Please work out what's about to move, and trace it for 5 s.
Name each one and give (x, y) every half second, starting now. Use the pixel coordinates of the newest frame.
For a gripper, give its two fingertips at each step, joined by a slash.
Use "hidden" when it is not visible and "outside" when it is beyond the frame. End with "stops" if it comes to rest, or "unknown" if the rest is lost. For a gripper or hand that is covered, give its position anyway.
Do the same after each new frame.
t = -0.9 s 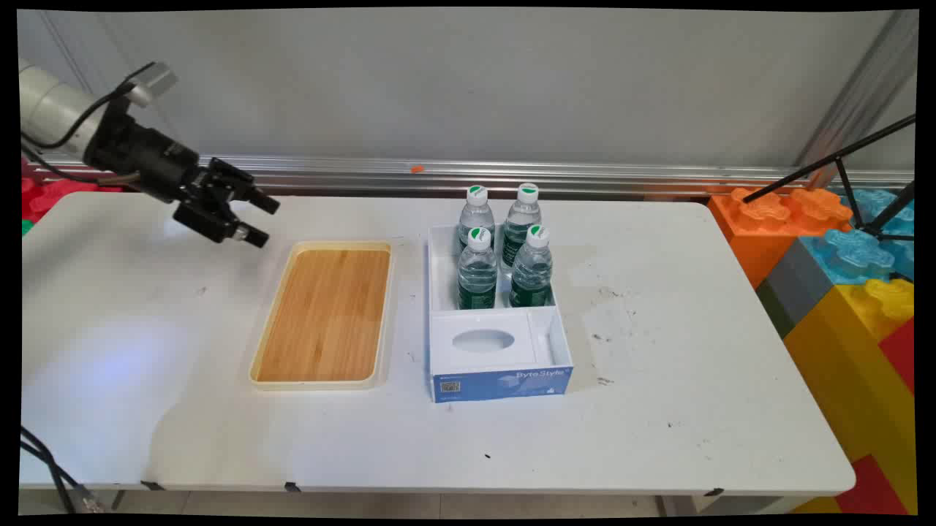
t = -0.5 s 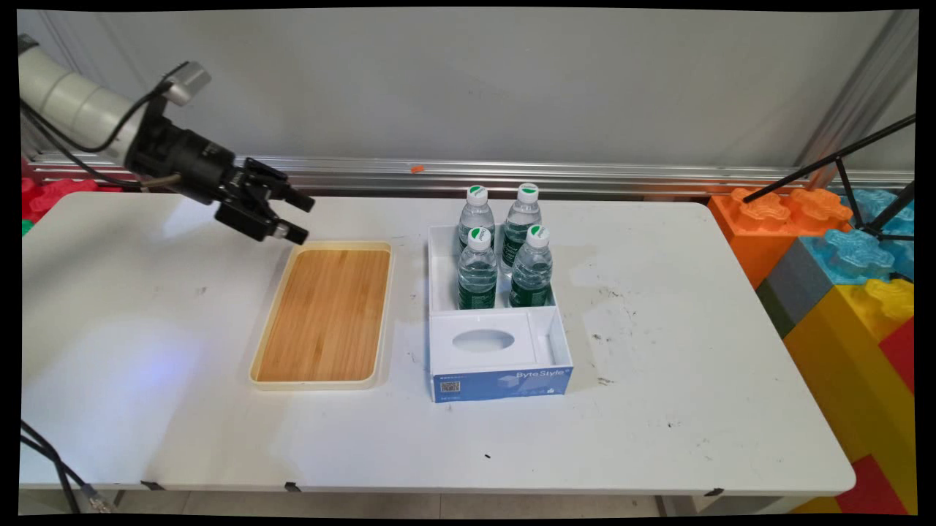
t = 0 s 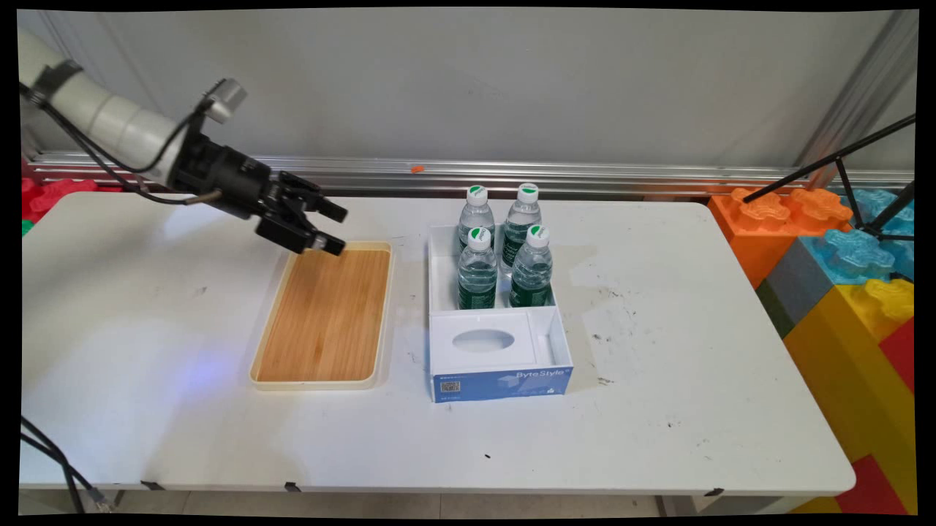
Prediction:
clear water bottle with green label: (477, 275) (477, 275) (477, 275) (477, 275) (477, 275) (477, 275) (477, 275) (478, 272) (471, 271) (456, 263) (458, 243)
black robot gripper: (342, 248)/(345, 216) (376, 259)/(375, 226) (409, 270)/(404, 237) (441, 281)/(432, 248) (458, 288)/(449, 253) (477, 292)/(467, 258) (494, 289)/(484, 256) (497, 282)/(490, 257) (489, 282)/(482, 258) (473, 276)/(468, 253) (477, 252)/(473, 229)

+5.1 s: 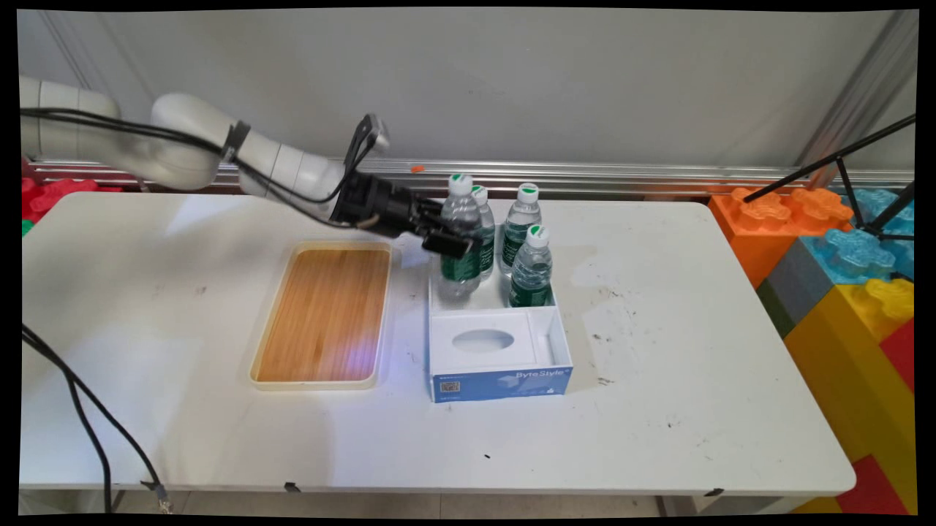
clear water bottle with green label: (461, 237) (460, 194) (448, 159) (372, 183) (318, 218) (287, 250) (267, 278) (276, 288) (288, 295) (295, 302) (302, 309)
black robot gripper: (480, 244)/(475, 222) (481, 204)/(478, 183) (470, 172)/(469, 151) (391, 195)/(393, 173) (335, 230)/(339, 208) (304, 263)/(308, 239) (283, 291)/(289, 267) (294, 301)/(299, 277) (304, 308)/(309, 283) (310, 316)/(315, 290) (315, 323)/(321, 297)

